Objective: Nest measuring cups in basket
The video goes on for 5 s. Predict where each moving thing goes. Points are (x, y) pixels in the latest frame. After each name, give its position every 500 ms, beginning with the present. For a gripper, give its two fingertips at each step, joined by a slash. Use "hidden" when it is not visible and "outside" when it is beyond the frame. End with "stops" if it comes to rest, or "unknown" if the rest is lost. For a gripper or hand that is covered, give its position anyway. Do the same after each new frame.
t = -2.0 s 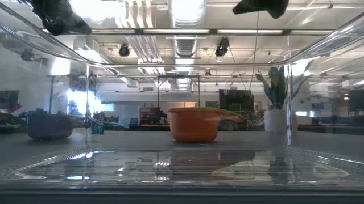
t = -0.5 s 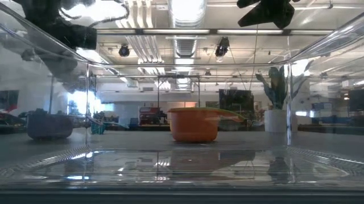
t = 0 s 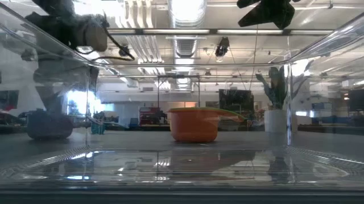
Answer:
dark purple measuring cup: (52, 126) (55, 123) (103, 110) (151, 97) (198, 83) (190, 97) (192, 112) (195, 118) stops
robot's left gripper: (59, 121)/(60, 123) (62, 124)/(62, 124) (137, 51)/(137, 51) (182, 72)/(182, 72) (186, 96)/(186, 96) (178, 104)/(178, 104) (174, 106)/(181, 103) (182, 71)/(188, 68) (191, 76)/(193, 73) (183, 86)/(184, 85) (170, 111)/(168, 112)
robot's right gripper: (238, 5)/(239, 23) (239, 5)/(240, 23) (253, 1)/(253, 18) outside outside/(276, 4) outside/(276, 4) outside/(276, 5) outside/(276, 7) outside/(278, 12) (292, 20)/(289, 31) (293, 16)/(289, 25)

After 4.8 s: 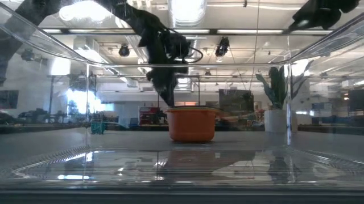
orange measuring cup: (195, 124) (195, 124) (195, 124) (195, 124) (195, 124) (195, 124) (190, 125) (187, 125) stops
green measuring cup: (195, 121) (195, 121) (195, 121) (195, 121) (195, 121) (195, 121) (190, 121) (187, 121) stops
dark purple measuring cup: (195, 118) (195, 118) (195, 118) (195, 118) (195, 118) (195, 118) (190, 118) (187, 118) stops
yellow measuring cup: hidden hidden hidden (178, 104) (190, 81) (192, 84) (191, 95) (189, 108) (187, 112) stops
robot's left gripper: (172, 105)/(171, 105) (175, 111)/(171, 114) (173, 125)/(169, 128) (175, 105)/(175, 105) (201, 64)/(201, 64) (202, 78)/(202, 78) (189, 98)/(189, 98) (187, 99)/(186, 99) (179, 97)/(174, 95) (165, 72)/(158, 68) (119, 89)/(118, 88)
robot's right gripper: (293, 18)/(289, 28) (293, 12)/(289, 23) (291, 12)/(288, 22) (290, 12)/(288, 22) (291, 20)/(290, 30) (296, 33)/(295, 44) (294, 30)/(293, 41) (293, 26)/(292, 38) (292, 24)/(291, 38) (292, 24)/(291, 37) (291, 39)/(290, 48)

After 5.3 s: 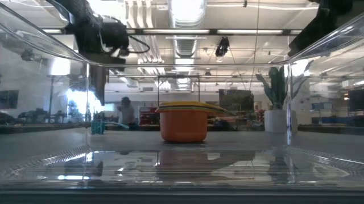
teal measuring cup: (101, 127) (101, 127) (116, 95) (134, 56) (178, 40) (192, 57) (183, 85) (182, 89) (185, 93) (186, 109) (186, 109)
robot's left gripper: (106, 105)/(106, 105) (97, 123)/(97, 125) (99, 120)/(99, 120) (139, 52)/(139, 52) (189, 26)/(189, 26) (196, 54)/(196, 54) (188, 86)/(188, 86) (190, 86)/(191, 86) (193, 91)/(194, 91) (194, 97)/(200, 94) (191, 37)/(200, 30)
robot's right gripper: (291, 45)/(290, 54) (292, 45)/(291, 54) (292, 45)/(290, 54) (287, 38)/(288, 48) (288, 36)/(289, 47) (292, 43)/(292, 53) (291, 40)/(291, 50) stops

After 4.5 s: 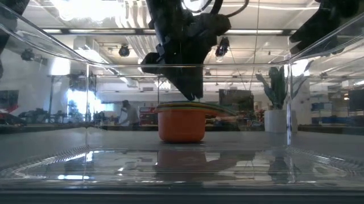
robot's left gripper: (194, 97)/(200, 95) (193, 41)/(203, 33) (99, 25)/(95, 17) outside outside outside outside (76, 4)/(76, 4) (133, 18)/(133, 18) (170, 68)/(170, 68) (180, 97)/(180, 97)
robot's right gripper: (291, 39)/(292, 50) (293, 40)/(293, 51) (294, 40)/(294, 51) (295, 40)/(294, 51) (295, 40)/(293, 51) (295, 40)/(294, 51) (295, 40)/(294, 51) (294, 40)/(293, 51) (291, 23)/(289, 35) (290, 11)/(288, 24) (292, 10)/(289, 24)

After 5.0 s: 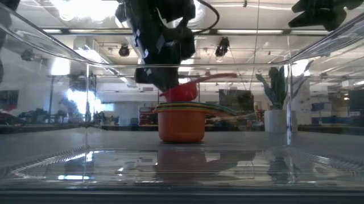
red measuring cup: (185, 91) (187, 96) (189, 102) (191, 105) stops
blue measuring cup: hidden hidden hidden hidden hidden hidden hidden hidden (267, 36) (192, 60) (185, 80)
robot's left gripper: (179, 99)/(179, 99) (177, 93)/(182, 89) (158, 44)/(163, 36) outside outside outside outside outside (112, 5)/outside stops
robot's right gripper: (292, 9)/(289, 24) (301, 3)/(294, 20) outside outside outside outside outside outside (304, 48)/(301, 54) (214, 67)/(215, 71) (209, 87)/(209, 88)

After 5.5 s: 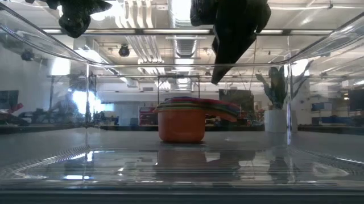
orange measuring cup: (185, 125) (185, 125) (185, 125) (185, 125) (185, 125) (185, 124) (184, 124) (184, 124) (185, 124) (184, 112) (183, 97)
green measuring cup: (185, 121) (185, 121) (185, 121) (185, 121) (185, 121) (185, 120) (185, 120) (185, 120) (185, 120) (185, 108) (184, 92)
dark purple measuring cup: (185, 118) (185, 118) (185, 118) (185, 118) (185, 118) (185, 118) (185, 117) (185, 117) (185, 117) (185, 105) (184, 90)
yellow measuring cup: (185, 113) (185, 113) (185, 113) (185, 113) (185, 113) (185, 113) (185, 113) (186, 113) (186, 113) (185, 101) (184, 86)
teal measuring cup: (186, 109) (186, 109) (186, 109) (186, 109) (186, 109) (186, 109) (186, 109) (186, 109) (186, 109) (186, 97) (185, 82)
red measuring cup: (191, 105) (191, 105) (191, 105) (191, 105) (191, 105) (190, 105) (189, 105) (189, 106) (189, 106) (188, 94) (187, 79)
blue measuring cup: (189, 103) (189, 103) (189, 103) (189, 103) (189, 103) (189, 103) (188, 103) (188, 103) (188, 103) (188, 91) (187, 76)
robot's right gripper: (215, 79)/(214, 83) (216, 87)/(215, 90) (207, 89)/(208, 95) (212, 119)/(212, 118) (220, 114)/(213, 115) (220, 115)/(214, 116) (218, 116)/(215, 116) (220, 116)/(217, 116) (221, 125)/(219, 126) (224, 128)/(222, 128) (221, 107)/(220, 108)

